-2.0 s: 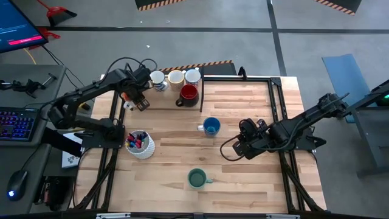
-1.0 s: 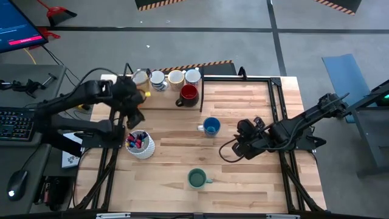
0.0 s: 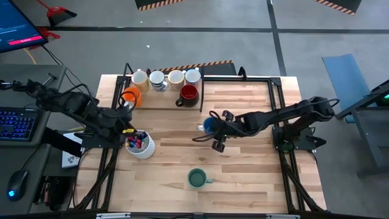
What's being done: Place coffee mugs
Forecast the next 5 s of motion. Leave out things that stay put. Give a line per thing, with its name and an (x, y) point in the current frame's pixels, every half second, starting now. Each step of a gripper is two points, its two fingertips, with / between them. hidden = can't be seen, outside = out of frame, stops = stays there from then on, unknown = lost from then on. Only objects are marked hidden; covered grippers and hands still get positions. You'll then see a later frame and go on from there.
blue mug with white handle: (210, 127) (210, 127) (210, 126) (211, 124) (204, 124) (190, 124) hidden hidden hidden hidden hidden
robot's left gripper: (137, 132)/(137, 135) (137, 133)/(137, 135) (138, 134)/(139, 137) (140, 134)/(141, 137) (141, 133)/(141, 136) (142, 128)/(143, 131) (154, 124)/(154, 127) (150, 126)/(151, 129) stops
robot's right gripper: (211, 133)/(212, 130) (210, 136)/(210, 132) (209, 134)/(209, 131) (209, 134)/(210, 130) (206, 134)/(207, 133) (191, 131)/(191, 131) (188, 138)/(188, 138) (181, 133)/(181, 133) stops

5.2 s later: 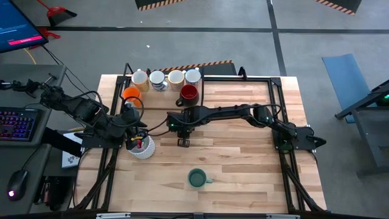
green mug: (198, 178) (198, 178) (198, 178) (198, 178) (198, 178) (198, 178) (198, 178) (198, 178) (196, 179) (190, 168) (182, 148)
robot's right gripper: (180, 134)/(180, 131) (179, 134)/(179, 130) (198, 147)/(198, 142) (202, 156)/(204, 152) (197, 167)/(198, 162) (196, 172)/(197, 167) (195, 173)/(195, 168) (196, 173)/(196, 168) (195, 172)/(196, 169) (192, 161)/(192, 161) (182, 143)/(182, 143)

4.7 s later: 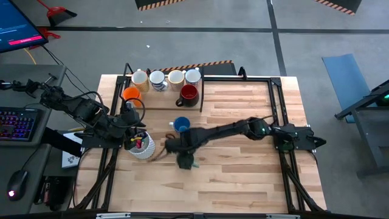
green mug: (186, 161) (182, 148) (181, 149) (179, 149) stops
robot's left gripper: (146, 127)/(146, 130) (146, 127)/(146, 130) (146, 127)/(146, 130) (146, 127)/(146, 130) (146, 126)/(146, 130) (149, 125)/(150, 128) (175, 130)/(176, 133) (179, 118)/(180, 121) (177, 116)/(178, 118) (178, 122)/(179, 124) (177, 123)/(178, 123)
robot's right gripper: (185, 153)/(185, 153) (182, 144)/(182, 143) (176, 144)/(176, 141) (188, 143)/(189, 140) (221, 146)/(222, 143) (217, 140)/(218, 137) (218, 131)/(218, 129) (220, 135)/(220, 132) stops

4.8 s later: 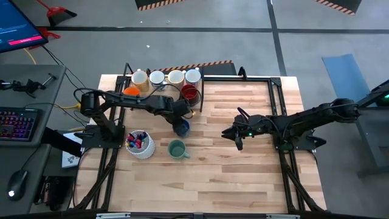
blue mug with white handle: (181, 127) (173, 120) (166, 106) (163, 97) (166, 97) (170, 97) stops
robot's left gripper: (180, 122)/(180, 123) (171, 118)/(171, 118) (158, 102)/(158, 102) (161, 90)/(161, 90) (164, 91)/(164, 91) (167, 91)/(167, 91) (167, 91)/(167, 92) (166, 90)/(168, 92) (163, 85)/(165, 87) (168, 117)/(169, 119) (177, 136)/(178, 139)

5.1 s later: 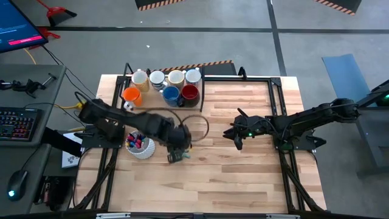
green mug: (177, 149) hidden hidden hidden hidden hidden hidden (156, 107) (155, 103) (154, 100) (153, 98)
robot's left gripper: (178, 140)/(179, 144) (174, 151)/(175, 154) (176, 155)/(177, 158) (177, 155)/(177, 158) (182, 156)/(182, 159) (183, 156)/(183, 156) (164, 133)/(164, 133) (158, 115)/(158, 116) (155, 113)/(156, 113) (154, 108)/(154, 108) (154, 104)/(154, 104)

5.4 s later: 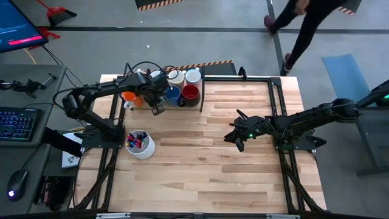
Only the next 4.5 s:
robot's left gripper: (155, 102)/(155, 102) (155, 102)/(156, 103) (154, 101)/(155, 103) (153, 101)/(154, 103) (151, 98)/(152, 100) (168, 99)/(169, 101) (172, 116)/(172, 118) (138, 111)/(140, 113) (130, 111)/(132, 112) (124, 107)/(126, 108)

